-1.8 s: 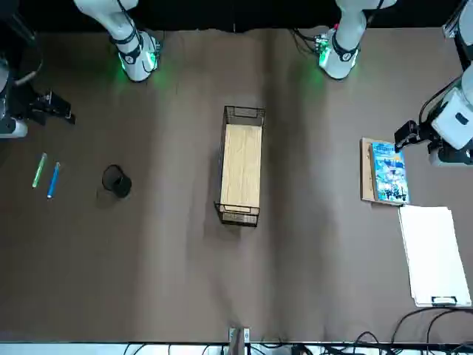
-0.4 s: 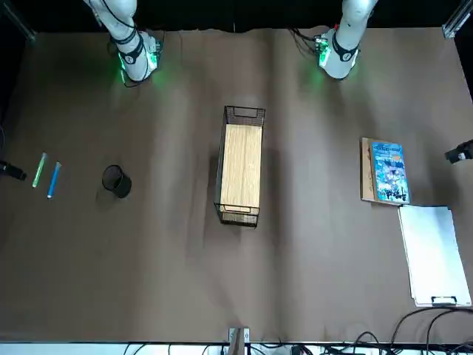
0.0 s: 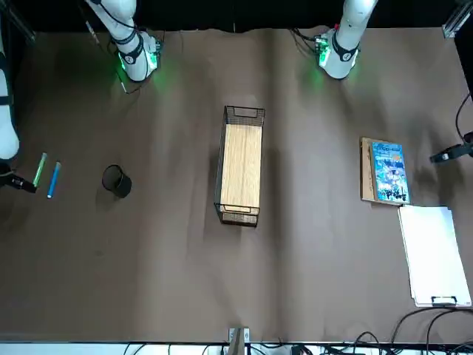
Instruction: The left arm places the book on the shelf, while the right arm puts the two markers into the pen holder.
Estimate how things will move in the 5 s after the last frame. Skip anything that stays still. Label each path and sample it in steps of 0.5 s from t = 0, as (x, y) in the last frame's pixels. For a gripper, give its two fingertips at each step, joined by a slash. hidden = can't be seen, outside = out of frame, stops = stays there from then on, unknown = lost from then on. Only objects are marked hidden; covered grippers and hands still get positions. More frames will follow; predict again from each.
blue illustrated book: (389, 172) (389, 172) (389, 172) (388, 173) (387, 174) (391, 174) (397, 176) (399, 177) (393, 177) (359, 189) (311, 192)
tan book: (381, 172) (381, 172) (381, 172) (381, 172) (382, 172) (385, 172) (391, 174) (388, 179) (379, 182) stops
blue marker: (54, 180) (54, 180) (54, 180) (53, 180) (51, 181) (46, 184) (57, 178) (72, 172) (84, 172) (97, 174) (107, 179)
left gripper: (34, 192)/(36, 188) (46, 190)/(48, 186) (55, 189)/(57, 184) (54, 188)/(56, 184) (52, 188)/(54, 184) (49, 191)/(50, 187) (59, 185)/(60, 180) (72, 180)/(74, 174) (84, 180)/(85, 173) (96, 181)/(97, 174) (103, 185)/(104, 179)
right gripper: (430, 158)/(434, 162) (416, 162)/(419, 167) (406, 165)/(407, 170) (403, 167)/(404, 170) (401, 168)/(402, 171) (405, 168)/(407, 171) (413, 170)/(414, 172) (417, 172)/(418, 175) (413, 174)/(414, 177) (377, 185)/(379, 188) (328, 186)/(330, 189)

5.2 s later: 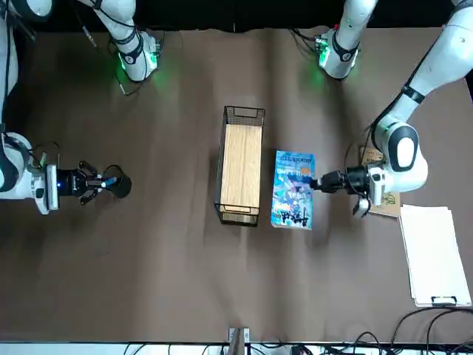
blue illustrated book: (293, 190) (285, 178) (278, 167) (268, 160) (253, 162) (250, 165) (248, 167) stops
green marker: (39, 170) (39, 170) (39, 170) (39, 170) (39, 170) (39, 170) (39, 170) (41, 171) (42, 173) (46, 177) (53, 179)
left gripper: (106, 187)/(106, 180) (85, 190)/(88, 177) (64, 193)/(69, 173) (42, 188)/(47, 168) (17, 168)/(19, 162) (28, 178)/(29, 174) (38, 181)/(40, 177) (41, 182)/(42, 178) (41, 183)/(42, 179) (45, 186)/(47, 182) (52, 189)/(54, 185)
right gripper: (310, 183)/(311, 186) (302, 172)/(304, 175) (295, 161)/(296, 164) (285, 153)/(286, 156) (269, 154)/(270, 157) (265, 157)/(266, 160) (263, 159)/(264, 162) (262, 159)/(265, 165) (261, 158)/(266, 167) (263, 161)/(270, 171) (268, 166)/(276, 177)

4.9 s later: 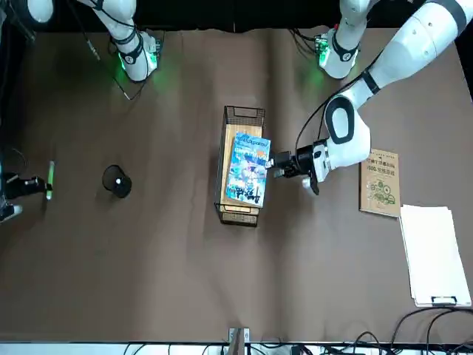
green marker: (50, 180) (69, 178) (78, 172) (92, 174) (106, 177) (120, 179) stops
left gripper: (50, 190)/(52, 186) (65, 185)/(67, 180) (68, 177)/(71, 170) (78, 181)/(80, 171) (88, 184)/(88, 173) (96, 187)/(96, 174) (88, 182)/(89, 170) (85, 172)/(87, 164) (85, 156)/(87, 151) (80, 143)/(81, 137) (79, 129)/(80, 123)
right gripper: (266, 163)/(274, 175) (278, 183)/(285, 192) (296, 207)/(303, 215) (326, 196)/(331, 203) (356, 186)/(359, 192) (384, 175)/(385, 179) (390, 153)/(392, 157) (392, 140)/(394, 144) (387, 143)/(388, 148) (382, 146)/(384, 151) (382, 147)/(385, 152)

